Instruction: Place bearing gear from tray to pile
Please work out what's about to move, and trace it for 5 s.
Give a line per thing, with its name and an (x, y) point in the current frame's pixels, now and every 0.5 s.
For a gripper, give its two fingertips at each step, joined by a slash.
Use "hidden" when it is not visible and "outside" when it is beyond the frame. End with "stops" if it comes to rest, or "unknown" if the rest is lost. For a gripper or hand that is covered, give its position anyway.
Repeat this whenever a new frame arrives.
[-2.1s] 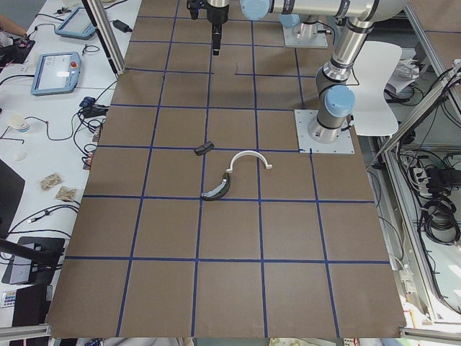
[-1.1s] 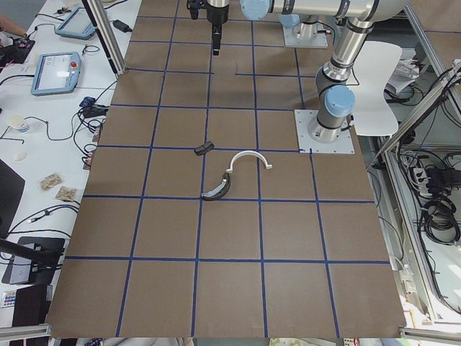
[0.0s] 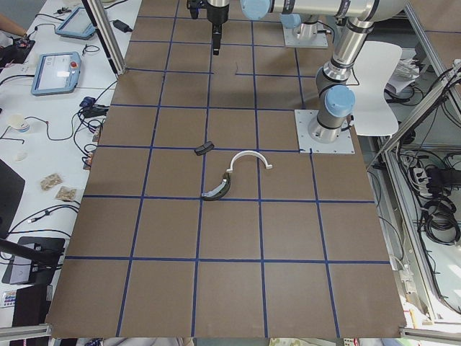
small black bearing gear: hidden hidden hidden hidden (221, 63) (227, 73) hidden hidden (228, 81) (229, 81) (227, 79)
robot's left gripper: (216, 55)/(216, 41) (216, 55)/(216, 41) (216, 55)/(216, 41) (216, 56)/(216, 41) (216, 61)/(216, 46) (218, 81)/(219, 67) (224, 98)/(224, 85) (227, 89)/(226, 77) (227, 82)/(226, 70) (229, 84)/(228, 72) (228, 82)/(227, 77)
robot's right gripper: outside outside (208, 24)/(210, 22) (215, 50)/(217, 47) (225, 67)/(226, 64) (230, 74)/(231, 71) (222, 70)/(224, 61) (206, 38)/(208, 29) (203, 7)/outside outside outside

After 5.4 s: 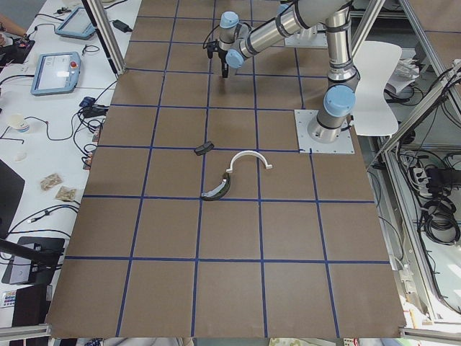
small black bearing gear: (225, 76) (213, 101) (201, 125) (205, 142) (213, 157) (216, 158) stops
robot's left gripper: (224, 78)/(223, 74) (209, 90)/(209, 86) (201, 124)/(201, 119) (205, 149)/(207, 143) (216, 157)/(217, 151) (214, 159)/(217, 145) (214, 135)/(216, 118) (214, 85)/(214, 69) (213, 56)/(215, 41) stops
robot's right gripper: outside outside outside outside outside outside outside outside (206, 26)/(208, 24) (218, 56)/(220, 54) (223, 77)/(225, 74)

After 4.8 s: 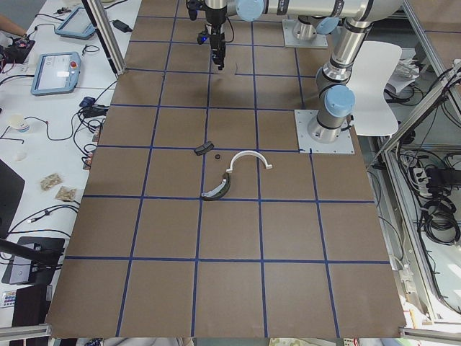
small black bearing gear: (220, 68) (222, 78) (223, 79) (223, 79) (223, 79) (223, 79) (223, 79) (222, 79) (214, 74) (203, 90) (203, 131)
robot's left gripper: (216, 54)/(218, 39) (216, 55)/(218, 40) (216, 57)/(217, 42) (218, 65)/(220, 51) (218, 79)/(218, 66) (221, 85)/(222, 74) (223, 85)/(224, 77) (222, 83)/(222, 79) (214, 75)/(214, 72) (201, 91)/(201, 87) (201, 130)/(201, 126)
robot's right gripper: (222, 71)/(223, 69) (225, 79)/(226, 76) (212, 59)/(218, 51) (210, 10)/(215, 2) outside outside outside stops

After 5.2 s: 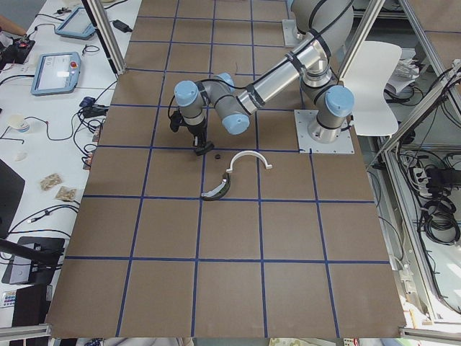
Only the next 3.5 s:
small black bearing gear: (202, 149) (209, 159) (213, 162) stops
robot's left gripper: (203, 147)/(204, 142) (209, 161)/(210, 156) (212, 163)/(214, 155) (209, 155)/(212, 137) (205, 96)/(203, 79) (217, 63)/(215, 47) (220, 63)/(218, 48) (222, 61)/(220, 47)

